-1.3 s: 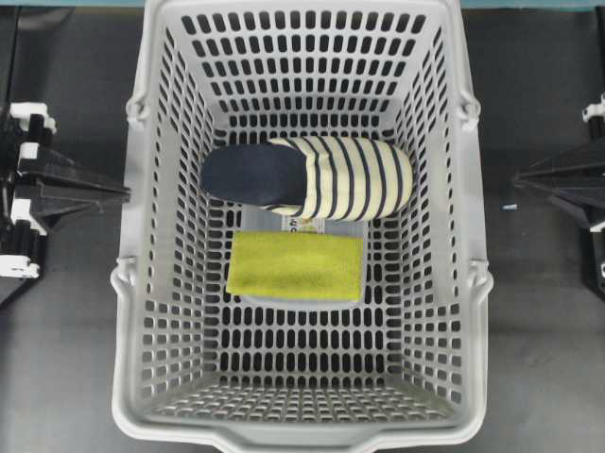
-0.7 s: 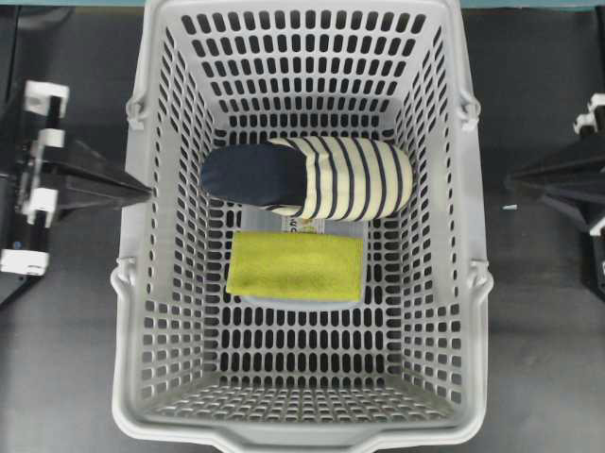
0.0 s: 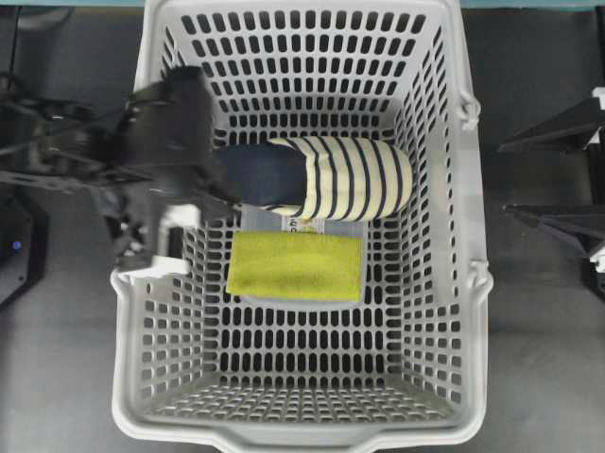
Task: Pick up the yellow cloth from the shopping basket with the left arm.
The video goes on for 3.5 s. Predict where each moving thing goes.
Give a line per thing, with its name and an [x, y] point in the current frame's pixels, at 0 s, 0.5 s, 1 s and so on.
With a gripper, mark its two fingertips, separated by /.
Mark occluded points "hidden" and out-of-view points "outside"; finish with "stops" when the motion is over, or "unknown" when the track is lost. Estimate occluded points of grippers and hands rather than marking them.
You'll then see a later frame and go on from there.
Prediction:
yellow cloth: [295, 266] [295, 266] [293, 267] [292, 261] [293, 249] [301, 220] [302, 215] [303, 214]
robot's left gripper: [262, 192]/[260, 212] [318, 202]/[312, 278] [318, 231]/[312, 297] [310, 254]/[307, 281] [325, 240]/[323, 261] [329, 205]/[328, 230] [327, 199]/[326, 223] [329, 200]/[328, 225]
robot's right gripper: [523, 212]/[521, 133] [525, 212]/[523, 132] [536, 211]/[533, 131] [544, 211]/[540, 130] [549, 209]/[544, 129] stops

